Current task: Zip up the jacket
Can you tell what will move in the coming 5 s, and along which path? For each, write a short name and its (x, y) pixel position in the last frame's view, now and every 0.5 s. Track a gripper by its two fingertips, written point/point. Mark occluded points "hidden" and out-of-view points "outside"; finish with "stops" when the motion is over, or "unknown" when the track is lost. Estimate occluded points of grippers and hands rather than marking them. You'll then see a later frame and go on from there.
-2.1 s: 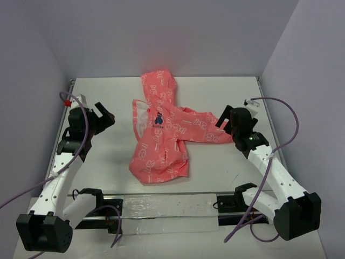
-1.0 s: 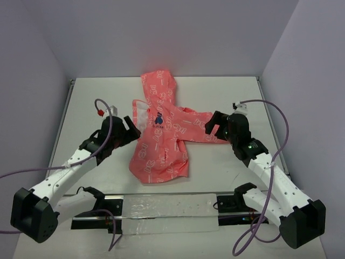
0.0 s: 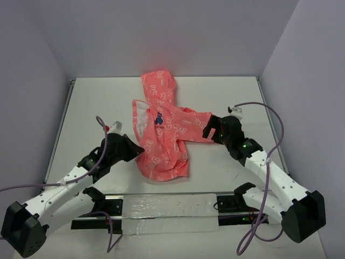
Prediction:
pink jacket with white lining: (169, 131) (174, 127) (176, 128) (176, 128) (176, 128) (176, 124) (178, 98) (177, 119) stops
robot's left gripper: (143, 149)/(143, 149) (199, 113)/(199, 113) (183, 113)/(195, 112) (135, 126)/(148, 119) (135, 134)/(144, 128) (137, 127)/(137, 127) (114, 53)/(114, 53) (132, 140)/(143, 135) (115, 136)/(125, 128) (119, 122)/(129, 114) (125, 124)/(135, 112)
robot's right gripper: (204, 130)/(221, 135) (232, 114)/(250, 123) (230, 121)/(248, 129) (205, 138)/(221, 141) (209, 136)/(219, 139) (212, 129)/(212, 129) (253, 65)/(253, 65) (237, 127)/(237, 127) (237, 132)/(237, 132) (236, 132)/(236, 132) (235, 131)/(235, 131)

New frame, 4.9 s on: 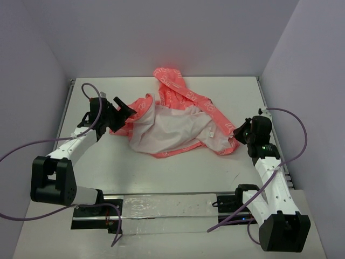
pink jacket with white lining: (176, 120) (176, 120) (176, 120) (176, 121) (173, 122) (173, 122) (173, 122) (173, 122) (172, 120) (168, 115) (165, 123)
robot's left gripper: (125, 123)/(135, 112) (128, 125)/(134, 112) (128, 118)/(128, 118) (151, 133)/(152, 133) (169, 133)/(183, 130) (152, 143)/(169, 144) (167, 143)/(179, 155) (166, 147)/(175, 159) (164, 136)/(164, 136) (78, 94)/(78, 94) (71, 120)/(71, 120)
robot's right gripper: (235, 131)/(235, 131) (235, 131)/(235, 131) (236, 132)/(236, 132) (235, 130)/(235, 130) (235, 130)/(235, 130) (234, 130)/(234, 130) (233, 130)/(233, 130) (233, 130)/(233, 130) (234, 130)/(234, 130) (248, 120)/(248, 120) (257, 123)/(257, 123)

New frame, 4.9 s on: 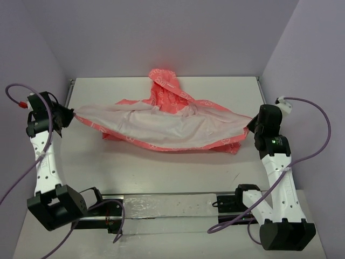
pink jacket with white lining: (165, 120) (165, 132) (165, 137) (166, 135) (169, 124) (170, 120) stops
robot's left gripper: (73, 114)/(73, 114) (70, 148)/(80, 132) (123, 130)/(132, 127) (143, 133)/(152, 129) (153, 111)/(165, 107) (98, 112)/(109, 101) (93, 132)/(104, 120) (94, 131)/(106, 122) (104, 123)/(104, 123) (133, 119)/(135, 119) (115, 115)/(132, 118)
robot's right gripper: (255, 122)/(255, 122) (259, 124)/(271, 136) (198, 120)/(211, 122) (192, 133)/(194, 134) (199, 115)/(202, 117) (197, 112)/(207, 116) (197, 121)/(207, 125) (197, 124)/(207, 128) (198, 127)/(208, 130) (200, 124)/(210, 128) (200, 123)/(211, 127)

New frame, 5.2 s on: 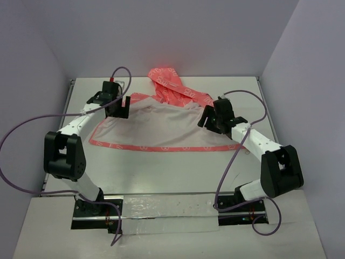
pink jacket with white lining: (170, 120) (170, 120) (170, 120) (173, 119) (177, 123) stops
robot's left gripper: (108, 113)/(125, 116) (97, 120)/(114, 119) (101, 126)/(112, 124) (108, 115)/(108, 115) (175, 143)/(189, 146) (163, 150)/(177, 150) (145, 148)/(157, 143) (146, 146)/(159, 141) (148, 157)/(160, 154) (147, 159)/(158, 155) (149, 160)/(159, 158)
robot's right gripper: (199, 124)/(210, 128) (196, 124)/(207, 128) (196, 124)/(207, 128) (198, 123)/(209, 127) (207, 109)/(220, 113) (200, 131)/(212, 135) (174, 165)/(181, 167) (166, 167)/(168, 168) (164, 163)/(173, 166) (163, 161)/(169, 162) (168, 156)/(168, 156)

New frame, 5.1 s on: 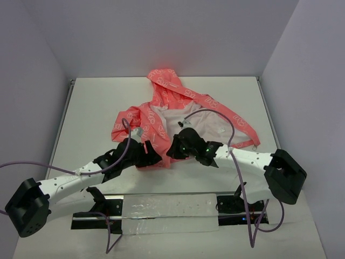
robot's left gripper: (152, 159)/(161, 158) (161, 157)/(167, 159) (155, 150)/(164, 153) (155, 154)/(166, 155) (156, 155)/(166, 156) (159, 158)/(169, 159) (161, 155)/(170, 156) (161, 152)/(169, 154) (160, 148)/(168, 150) (163, 150)/(169, 151) (165, 150)/(168, 150)
robot's right gripper: (168, 153)/(168, 153) (167, 142)/(167, 142) (173, 140)/(173, 140) (181, 154)/(186, 154) (180, 157)/(185, 157) (180, 158)/(180, 158) (175, 151)/(175, 151) (172, 144)/(172, 144) (170, 143)/(170, 143) (169, 144)/(169, 144) (168, 144)/(168, 144)

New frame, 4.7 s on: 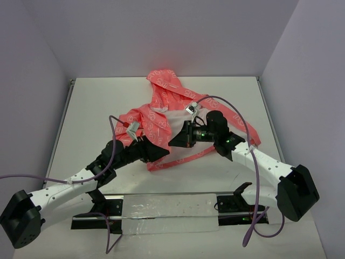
pink jacket with white lining: (181, 122) (181, 122) (181, 122) (181, 122) (181, 123) (181, 123) (181, 123) (175, 121) (169, 121) (166, 121) (163, 122)
robot's left gripper: (163, 150)/(169, 151) (165, 150)/(168, 150) (166, 150)/(167, 150) (165, 150)/(165, 150) (161, 148)/(161, 148) (164, 142)/(164, 142) (160, 135)/(160, 135) (146, 131)/(146, 131) (127, 111)/(127, 111) (130, 114)/(130, 114) (131, 116)/(131, 116)
robot's right gripper: (168, 144)/(168, 144) (167, 145)/(167, 145) (167, 146)/(167, 146) (165, 145)/(167, 145) (188, 130)/(202, 132) (242, 132)/(255, 144) (224, 137)/(227, 139) (195, 148)/(195, 148) (166, 141)/(166, 141) (197, 141)/(209, 144) (205, 158)/(215, 161)

